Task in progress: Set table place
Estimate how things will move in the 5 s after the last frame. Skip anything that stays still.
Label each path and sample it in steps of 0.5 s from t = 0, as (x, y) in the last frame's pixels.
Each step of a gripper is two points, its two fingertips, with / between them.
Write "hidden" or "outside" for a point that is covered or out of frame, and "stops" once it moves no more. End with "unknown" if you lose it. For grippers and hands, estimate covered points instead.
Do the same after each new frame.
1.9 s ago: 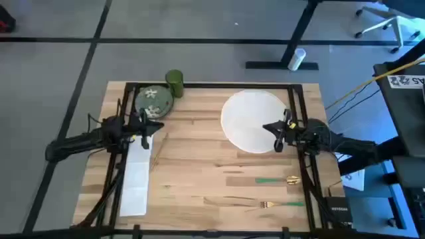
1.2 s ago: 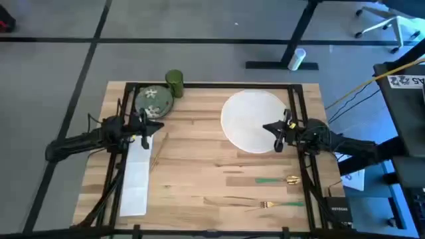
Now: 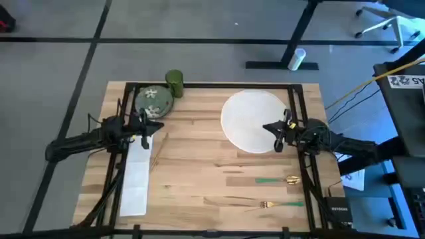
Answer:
left gripper: (164, 125)/(164, 123) (164, 125)/(164, 123) (164, 125)/(164, 123) (164, 125)/(164, 123) (164, 125)/(164, 123) (164, 125)/(164, 123) (164, 125)/(164, 123) (165, 129)/(165, 127) (171, 126)/(171, 124) (194, 120)/(194, 118) (213, 120)/(213, 118)

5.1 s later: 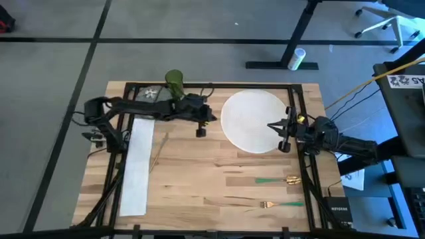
white round placemat: (255, 121) (255, 121) (256, 121) (248, 131) (239, 141) (235, 143) (233, 142) (230, 142) stops
left gripper: (216, 120)/(216, 118) (220, 120)/(220, 118) (223, 134)/(224, 131) (217, 151)/(218, 141) (211, 168)/(213, 151) (201, 169)/(203, 151) (191, 165)/(192, 150) (180, 162)/(181, 148) (174, 163)/(174, 148) (169, 165)/(171, 152) (162, 165)/(165, 152)
right gripper: (267, 125)/(267, 123) (262, 124)/(262, 123) (254, 123)/(254, 121) (257, 127)/(257, 125) (260, 130)/(260, 128) (258, 135)/(258, 133) (253, 141)/(253, 139) (249, 147)/(249, 145) (243, 146)/(243, 145) stops

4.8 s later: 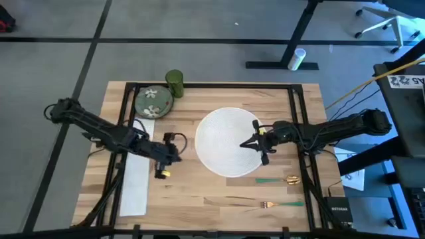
gold knife: (159, 152) (159, 152) (159, 152) (159, 152) (159, 152) hidden hidden hidden hidden hidden (192, 150)
left gripper: (165, 167)/(169, 154) (157, 161)/(159, 150) (155, 159)/(159, 150) (155, 159)/(158, 151) (155, 160)/(159, 153) (156, 160)/(159, 155) (157, 159)/(159, 156) (157, 159)/(159, 157) (160, 159)/(162, 156) (171, 156)/(173, 154) (182, 154)/(184, 152)

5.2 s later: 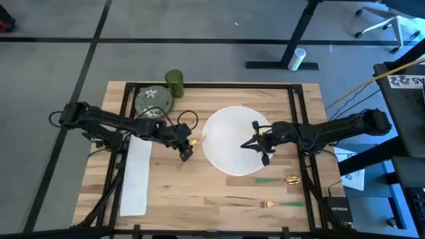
white round placemat: (236, 141) (236, 141) (236, 141) (236, 141) (236, 141) (236, 141) (236, 141) (236, 141) (240, 139) (247, 137) (248, 137)
gold knife: (192, 150) (191, 150) (192, 151) (192, 152) (192, 154) (193, 155) (193, 155) (194, 154) (209, 147) (218, 148) (219, 154)
left gripper: (187, 153)/(188, 151) (185, 153)/(187, 151) (185, 157)/(187, 155) (186, 158)/(188, 156) (188, 158)/(189, 156) (189, 159)/(191, 157) (189, 159)/(191, 157) (189, 159)/(191, 157) (202, 151)/(203, 148) (207, 150)/(209, 144) (206, 153)/(210, 142)

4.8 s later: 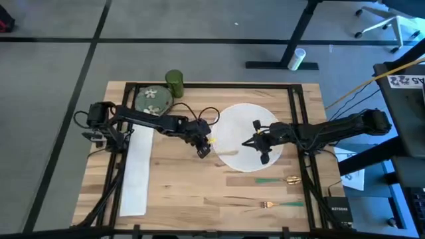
white round placemat: (248, 137) (248, 137) (248, 137) (243, 137) (240, 138) (236, 139) stops
gold knife: (219, 154) (218, 154) (218, 154) (217, 157) (212, 162) (207, 167) (206, 164) (209, 167) stops
left gripper: (207, 152)/(211, 143) (206, 153)/(209, 141) (211, 143)/(212, 135) (212, 148)/(212, 139) (210, 152)/(210, 142) (208, 156)/(207, 145) (197, 161)/(199, 149) (195, 165)/(198, 153) (197, 164)/(200, 154) (199, 164)/(201, 156) (197, 168)/(200, 157)
right gripper: (242, 145)/(242, 143) (240, 147)/(239, 144) (234, 153)/(232, 148) (236, 153)/(233, 149) (230, 159)/(228, 155) (225, 164)/(222, 161) stops

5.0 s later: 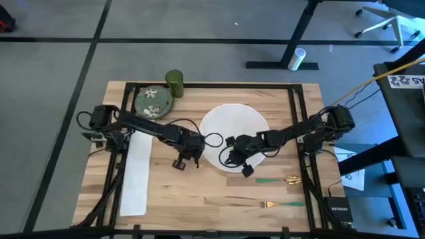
gold knife: (210, 165) (212, 164) (216, 163) (222, 161) (226, 158) (227, 155) (227, 155) (228, 156) (228, 156) stops
left gripper: (197, 168)/(200, 157) (199, 164)/(200, 155) (201, 161)/(202, 153) (204, 157)/(206, 150) (207, 153)/(210, 145) (211, 151)/(213, 140) (212, 152)/(213, 140) (210, 153)/(212, 141) (208, 154)/(210, 143) (208, 157)/(210, 145) (207, 159)/(210, 147)
right gripper: (226, 165)/(224, 162) (229, 163)/(226, 160) (233, 161)/(229, 157) (234, 160)/(231, 157) (235, 164)/(232, 161) (237, 172)/(234, 167) (238, 176)/(233, 172) (240, 174)/(236, 171) stops

